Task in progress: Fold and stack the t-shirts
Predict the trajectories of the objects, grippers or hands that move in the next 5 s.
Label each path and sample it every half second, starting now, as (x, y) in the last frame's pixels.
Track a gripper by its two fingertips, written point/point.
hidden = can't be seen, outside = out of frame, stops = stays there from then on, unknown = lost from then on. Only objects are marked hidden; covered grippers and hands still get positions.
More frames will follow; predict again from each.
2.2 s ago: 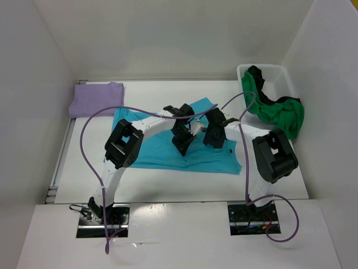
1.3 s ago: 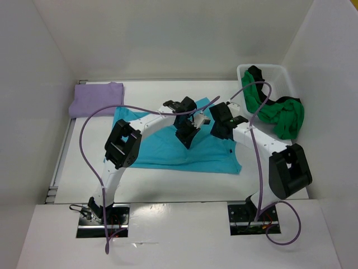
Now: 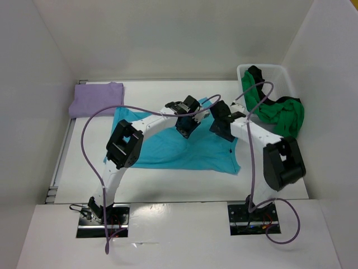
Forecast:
robot's left gripper: (186, 136)/(188, 138) (135, 124)/(139, 126) (104, 149)/(111, 152) (107, 146)/(115, 149) (110, 147)/(114, 148) (109, 145)/(114, 146) (110, 146)/(113, 147) (111, 148)/(111, 148) (107, 138)/(107, 138) (106, 146)/(106, 146) (100, 156)/(108, 158)
robot's right gripper: (217, 131)/(229, 138) (227, 159)/(237, 172) (230, 164)/(236, 175) (229, 166)/(234, 173) (229, 166)/(233, 171) (229, 166)/(233, 171) (229, 166)/(233, 171) (229, 167)/(233, 171) (231, 168)/(231, 168) (231, 168)/(231, 168) (229, 166)/(232, 170)

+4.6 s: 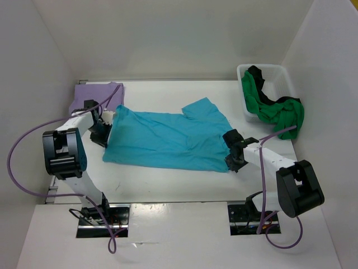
turquoise t-shirt: (174, 140) (174, 140) (175, 140) (171, 146) (168, 150) stops
robot's left gripper: (105, 146)/(106, 146) (101, 157)/(109, 159) (108, 160)/(108, 160) (102, 167)/(102, 167) (93, 171)/(101, 175) (87, 122)/(99, 125) (104, 117)/(115, 118) (105, 118)/(117, 119) (109, 121)/(121, 123) (110, 123)/(122, 125) (107, 118)/(119, 120)
robot's right gripper: (231, 168)/(231, 168) (230, 166)/(232, 170) (231, 168)/(231, 168) (229, 167)/(229, 167) (227, 160)/(233, 174) (201, 112)/(217, 120) (193, 96)/(207, 99) (198, 106)/(206, 107) (201, 107)/(201, 107) stops

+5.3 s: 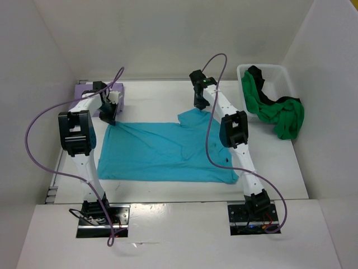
turquoise t-shirt: (168, 150) (168, 151) (167, 159) stops
robot's left gripper: (114, 125)/(114, 125) (113, 128)/(113, 128) (111, 142)/(111, 142) (103, 142)/(103, 142) (100, 148)/(108, 155) (98, 154)/(106, 163) (99, 153)/(103, 156) (101, 155)/(101, 155) (100, 126)/(100, 126) (100, 154)/(100, 154) (98, 154)/(98, 154)
robot's right gripper: (201, 109)/(201, 109) (207, 116)/(207, 116) (216, 142)/(216, 142) (219, 145)/(219, 145) (219, 148)/(219, 148) (219, 148)/(219, 148) (218, 148)/(218, 148) (218, 149)/(218, 149) (223, 134)/(223, 134) (218, 151)/(218, 151) (217, 166)/(217, 166)

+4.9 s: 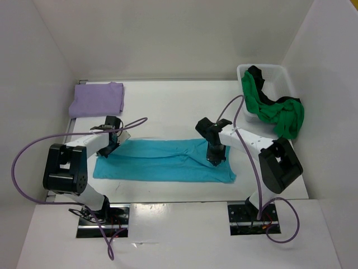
robot's left gripper: (98, 154)/(98, 154) (97, 153)/(97, 153) (95, 153)/(101, 160) (83, 148)/(91, 156) (84, 150)/(93, 157) (84, 150)/(93, 158) (84, 150)/(93, 158) (84, 150)/(93, 158) (84, 150)/(93, 158) (91, 138)/(103, 145) (92, 138)/(103, 144)
robot's right gripper: (216, 165)/(216, 165) (218, 167)/(218, 167) (207, 159)/(215, 160) (185, 143)/(197, 144) (186, 146)/(191, 146) (189, 147)/(194, 147) (190, 148)/(190, 148) (185, 163)/(185, 163) (185, 165)/(189, 165) (217, 153)/(224, 156) (216, 154)/(219, 155)

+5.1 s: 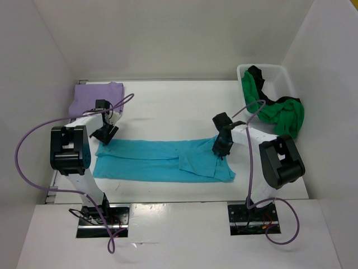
turquoise t-shirt: (164, 160) (164, 159) (164, 159) (164, 159) (165, 159) (165, 159) (165, 159) (165, 159) (161, 155) (149, 141) (151, 134)
robot's left gripper: (92, 137)/(103, 144) (91, 137)/(103, 144) (91, 137)/(103, 144) (91, 138)/(103, 145) (91, 138)/(103, 145) (91, 138)/(103, 145) (91, 132)/(103, 139) (93, 135)/(105, 141) (87, 139)/(100, 145) (83, 146)/(96, 151) (90, 149)/(103, 154)
robot's right gripper: (216, 154)/(219, 155) (218, 148)/(224, 150) (215, 142)/(221, 144) (216, 143)/(216, 143) (220, 143)/(220, 143) (222, 147)/(229, 151) (229, 148)/(236, 156) (223, 174)/(229, 184) (222, 171)/(222, 171) (200, 107)/(209, 112) (194, 85)/(213, 86)

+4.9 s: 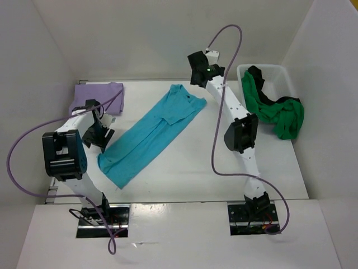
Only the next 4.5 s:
turquoise t-shirt: (151, 134) (151, 134) (150, 134) (150, 134) (162, 136) (169, 138) (175, 140) (175, 140) (174, 142) (175, 146)
robot's left gripper: (90, 147)/(103, 152) (84, 155)/(98, 160) (70, 159)/(88, 162) (64, 158)/(83, 160) (73, 156)/(89, 160) (114, 130)/(125, 143) (123, 143)/(133, 156) (127, 140)/(139, 151) (127, 139)/(139, 150) (131, 140)/(140, 154)
robot's right gripper: (200, 83)/(216, 86) (151, 144)/(172, 139) (122, 179)/(140, 174) (123, 179)/(126, 178) (162, 173)/(162, 173) (193, 188)/(201, 189) (162, 190)/(171, 189) (159, 191)/(167, 189) (161, 187)/(161, 187) (169, 195)/(172, 195)

